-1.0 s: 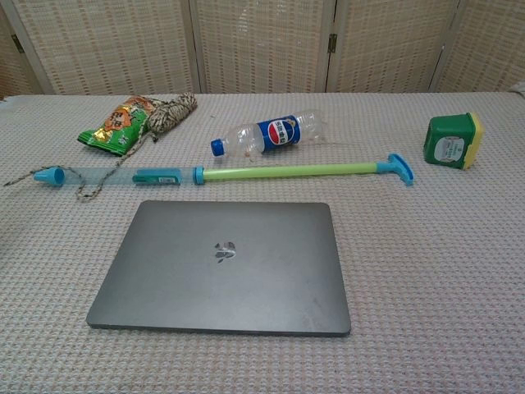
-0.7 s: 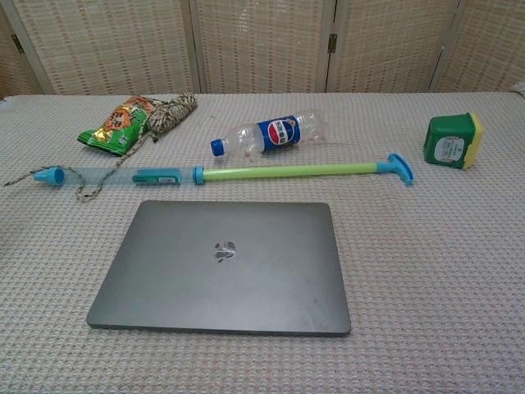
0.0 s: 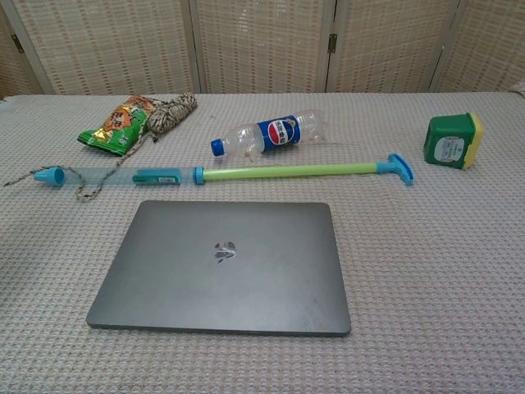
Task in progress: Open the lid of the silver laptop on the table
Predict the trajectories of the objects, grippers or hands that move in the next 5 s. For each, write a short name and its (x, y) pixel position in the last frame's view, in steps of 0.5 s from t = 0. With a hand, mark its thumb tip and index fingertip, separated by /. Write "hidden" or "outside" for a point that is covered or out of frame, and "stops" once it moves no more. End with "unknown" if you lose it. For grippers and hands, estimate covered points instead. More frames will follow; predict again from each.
silver laptop: (223, 266) (223, 266) (223, 266) (223, 266) (224, 264) (225, 252) (225, 230) (222, 214) (223, 209) (225, 209) (223, 204)
blue and green water squirter: (220, 174) (220, 174) (220, 174) (220, 174) (220, 174) (221, 173) (226, 167) (231, 160) (232, 159) (232, 158) (232, 153)
left robot hand: outside (111, 273)/(195, 165) (195, 326)/(288, 226) (216, 338)/(304, 247) (219, 337)/(298, 253) (222, 310)/(287, 235) (219, 246)/(267, 191) (215, 175)/(252, 114) (216, 161)/(252, 98) (218, 161)/(255, 101) (216, 157)/(253, 99)
right robot hand: outside outside outside outside outside outside outside (523, 242)/(490, 167) (424, 286)/(357, 221) (328, 285)/(273, 235) (309, 291)/(258, 245)

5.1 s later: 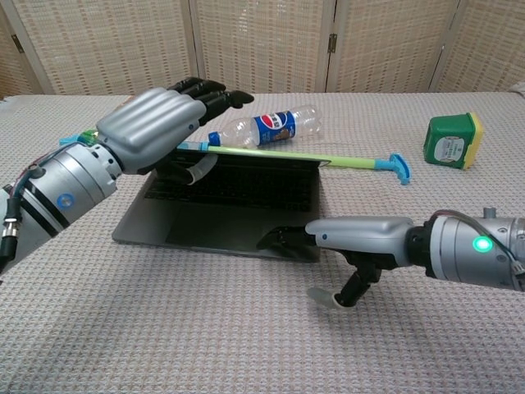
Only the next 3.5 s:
silver laptop: (222, 204) (223, 190) (224, 171) (222, 156) (222, 149) (221, 146) (224, 147) (226, 148)
left robot hand: (216, 156)/(253, 98) (212, 129)/(244, 73) (203, 95)/(229, 41) (185, 69)/(204, 21) (161, 61)/(173, 16) (139, 58)/(147, 16) (114, 59)/(122, 15) (59, 68)/(67, 13)
right robot hand: (308, 292)/(258, 246) (302, 292)/(253, 247) (298, 289)/(250, 244) (296, 286)/(249, 242) (294, 284)/(247, 240) (293, 282)/(247, 239) (304, 268)/(254, 222) (401, 201)/(348, 146)

